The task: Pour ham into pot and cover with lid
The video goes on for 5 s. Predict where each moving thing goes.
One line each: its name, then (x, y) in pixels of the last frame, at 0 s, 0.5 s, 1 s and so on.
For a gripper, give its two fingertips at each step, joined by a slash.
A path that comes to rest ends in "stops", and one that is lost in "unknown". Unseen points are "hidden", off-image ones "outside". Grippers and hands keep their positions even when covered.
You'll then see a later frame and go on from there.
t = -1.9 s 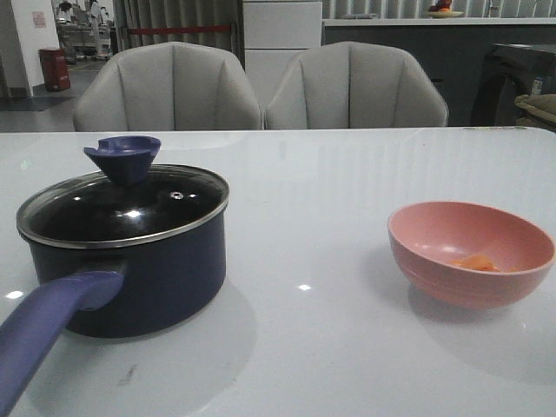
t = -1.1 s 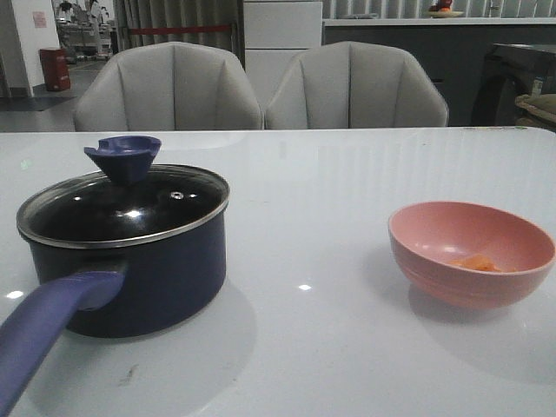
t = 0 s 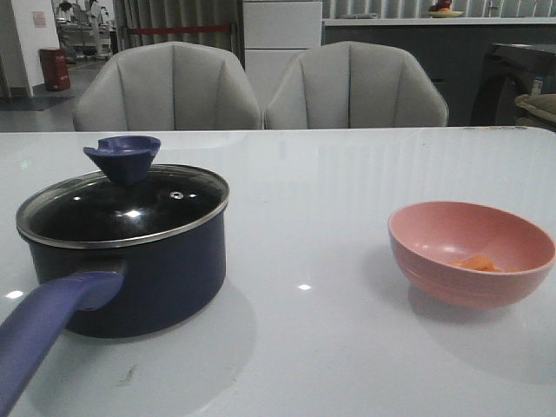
glass lid with blue knob: (123, 200) (123, 200) (123, 200) (123, 200) (123, 200) (123, 200) (123, 200) (138, 184) (117, 163) (9, 141) hidden
robot's left gripper: outside outside outside (89, 47)/(161, 26) (120, 105)/(191, 96) (126, 156)/(196, 151) (137, 156)/(181, 154) (143, 144)/(187, 141) (147, 115)/(189, 110) outside outside

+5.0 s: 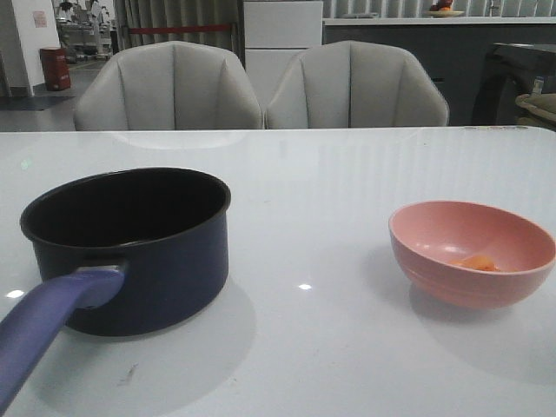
pink bowl: (471, 254) (471, 254) (471, 254) (471, 254) (471, 254) (471, 254) (471, 254) (471, 254) (471, 254) (471, 254) (459, 241)
orange ham slices: (475, 267) (475, 267) (475, 267) (475, 267) (475, 267) (475, 267) (475, 267) (475, 267) (475, 267) (475, 267) (463, 255)
robot's right gripper: outside outside outside outside outside outside outside outside outside (546, 212)/outside (503, 251)/(524, 255)

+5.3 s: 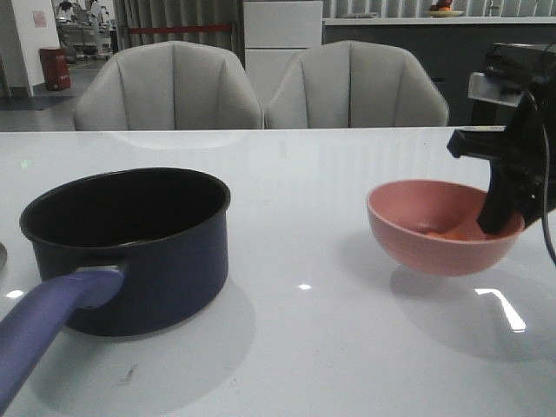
pink bowl: (445, 226) (319, 153) (194, 80) (124, 33) (98, 46) (120, 47) (222, 70) (349, 110) (442, 203) (458, 248) (459, 255)
orange ham slices: (448, 240) (323, 182) (197, 123) (134, 86) (123, 132) hidden hidden hidden hidden hidden hidden
robot's right gripper: (496, 231)/(514, 234) (382, 69)/(398, 69) (230, 24)/(247, 21) outside outside outside (229, 46)/(246, 41) (402, 101)/(417, 100) (506, 196)/(523, 195) (492, 233)/(527, 230) (511, 93)/(554, 92)

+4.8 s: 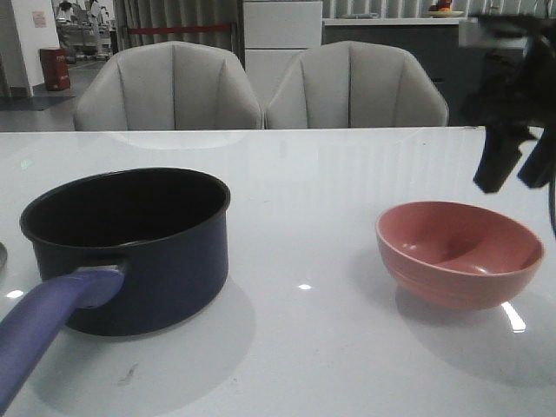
robot's right gripper: (495, 185)/(535, 182) (537, 10)/outside outside outside outside stops

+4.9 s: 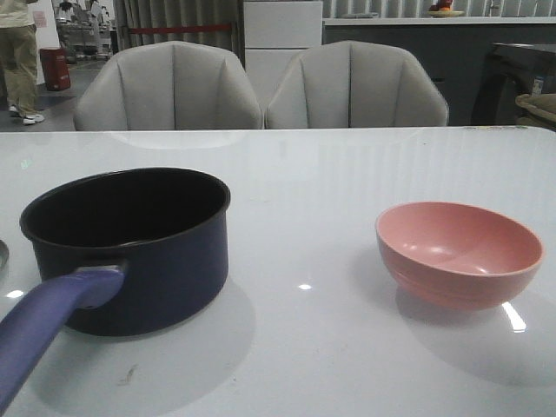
glass lid with blue knob: (3, 255) (2, 235) (4, 170) (88, 157) (119, 173) (123, 189) (126, 199) stops
robot's left gripper: outside outside outside (89, 110)/(128, 110) (114, 123)/(153, 123) (120, 143)/(160, 143) (124, 143)/(178, 140) (61, 60)/(118, 62) outside outside outside

